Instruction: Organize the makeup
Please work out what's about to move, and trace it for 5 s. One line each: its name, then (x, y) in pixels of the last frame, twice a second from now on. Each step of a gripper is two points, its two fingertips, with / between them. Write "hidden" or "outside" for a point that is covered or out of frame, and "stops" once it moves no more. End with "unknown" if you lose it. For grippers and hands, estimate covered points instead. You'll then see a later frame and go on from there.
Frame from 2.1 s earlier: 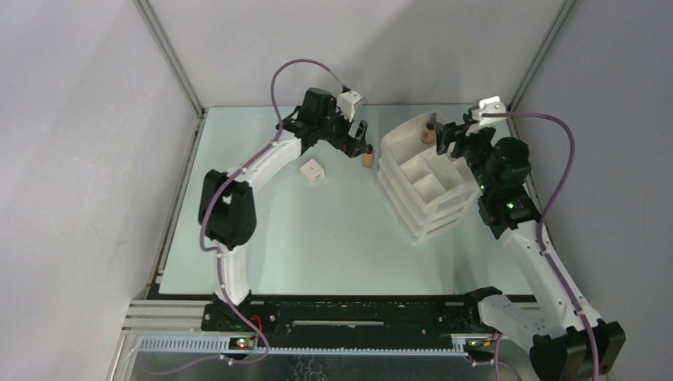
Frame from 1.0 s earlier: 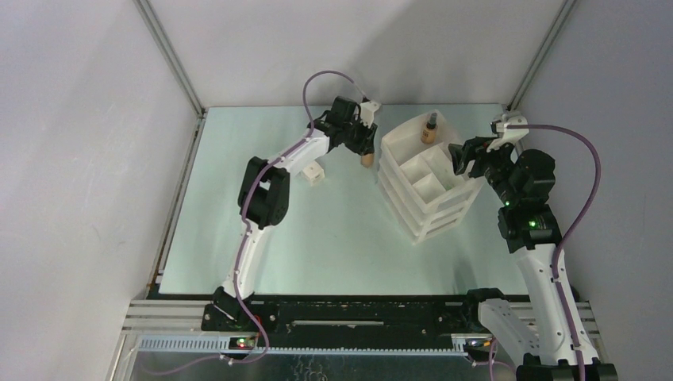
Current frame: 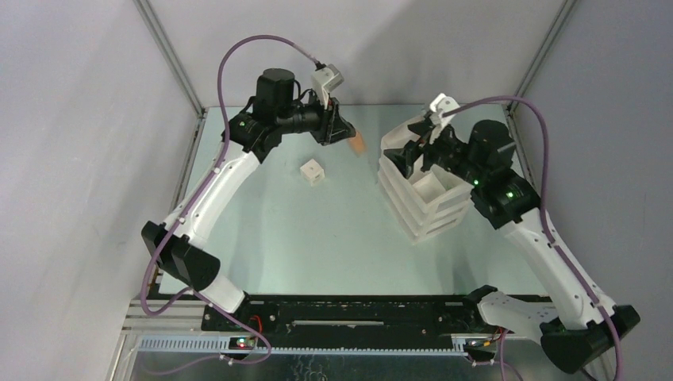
tan foundation bottle with black cap: (355, 141) (372, 137) (377, 137) (380, 138) (396, 129) (419, 114) (412, 118) (408, 122) (407, 123) (409, 127) (414, 129)
robot's left gripper: (352, 128)/(355, 132) (368, 127)/(372, 130) (373, 129)/(377, 131) (377, 131)/(380, 134) (368, 125)/(385, 139) (352, 128)/(370, 150) (349, 127)/(367, 149) (349, 130)/(367, 151) (349, 130)/(366, 151) (349, 130)/(366, 151) (344, 127)/(362, 148)
robot's right gripper: (385, 151)/(407, 127) (364, 158)/(382, 138) (372, 150)/(388, 135) (373, 148)/(387, 135) (388, 138)/(398, 129) (412, 122)/(422, 116) (405, 126)/(414, 120) (401, 134)/(409, 128) (402, 130)/(411, 124) stops

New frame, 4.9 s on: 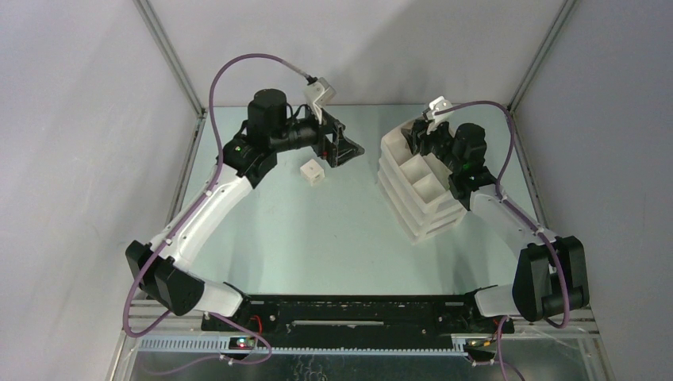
small white cube box: (312, 172) (312, 172) (312, 172) (312, 172) (312, 172) (312, 172) (312, 172) (314, 172) (322, 165) (352, 161) (384, 148)
robot's left gripper: (346, 128)/(363, 149) (343, 126)/(361, 147) (340, 130)/(358, 149) (335, 129)/(354, 147) (317, 125)/(338, 143) (301, 150)/(318, 171) (300, 155)/(314, 176) (304, 166)/(315, 183) (305, 166)/(314, 177) (342, 157)/(350, 172) (375, 131)/(385, 148)
robot's right gripper: (402, 129)/(415, 121) (403, 129)/(415, 121) (402, 116)/(414, 108) (402, 119)/(413, 112) (399, 120)/(418, 107) (408, 114)/(431, 97) (424, 145)/(447, 128) (432, 155)/(455, 139) (445, 156)/(469, 142) stops

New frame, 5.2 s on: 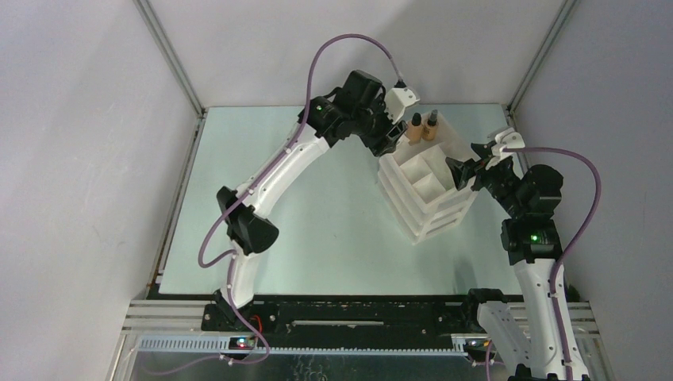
tan foundation bottle with black cap: (414, 128) (414, 128) (414, 128) (414, 128) (414, 128) (414, 128) (414, 128) (414, 128) (409, 120) (404, 112) (404, 112)
white makeup organizer with drawers: (428, 177) (428, 177) (428, 177) (428, 177) (428, 177) (428, 177) (428, 177) (428, 176) (429, 165) (429, 155) (429, 155)
robot's left gripper: (384, 133)/(394, 149) (390, 138)/(402, 152) (391, 138)/(403, 152) (394, 144)/(406, 156) (391, 140)/(406, 158) (387, 131)/(405, 155) (349, 142)/(366, 174) (322, 162)/(340, 194) (306, 154)/(329, 182) (285, 148)/(313, 169) (244, 142)/(278, 150)
robot's right gripper: (448, 157)/(472, 144) (424, 167)/(450, 145) (414, 164)/(439, 140) (432, 162)/(461, 141) (435, 161)/(463, 142) (446, 160)/(476, 143) (460, 188)/(493, 173) (459, 199)/(489, 186) (473, 176)/(500, 166) (477, 152)/(506, 142) (486, 158)/(522, 153)

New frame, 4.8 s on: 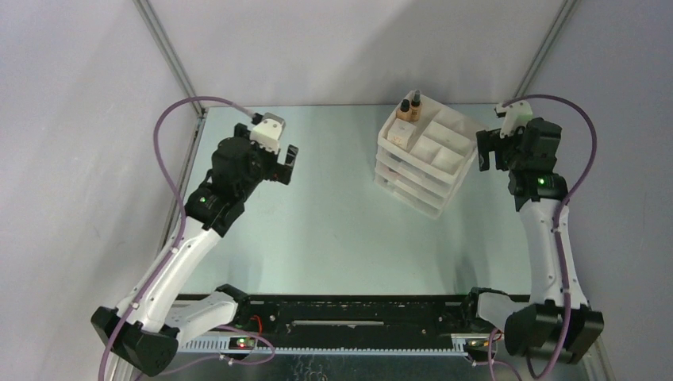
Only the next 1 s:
robot's left gripper: (259, 143)/(292, 157) (221, 147)/(257, 149) (207, 171)/(245, 172)
robot's right gripper: (484, 151)/(518, 144) (477, 185)/(512, 181) (482, 195)/(519, 193)

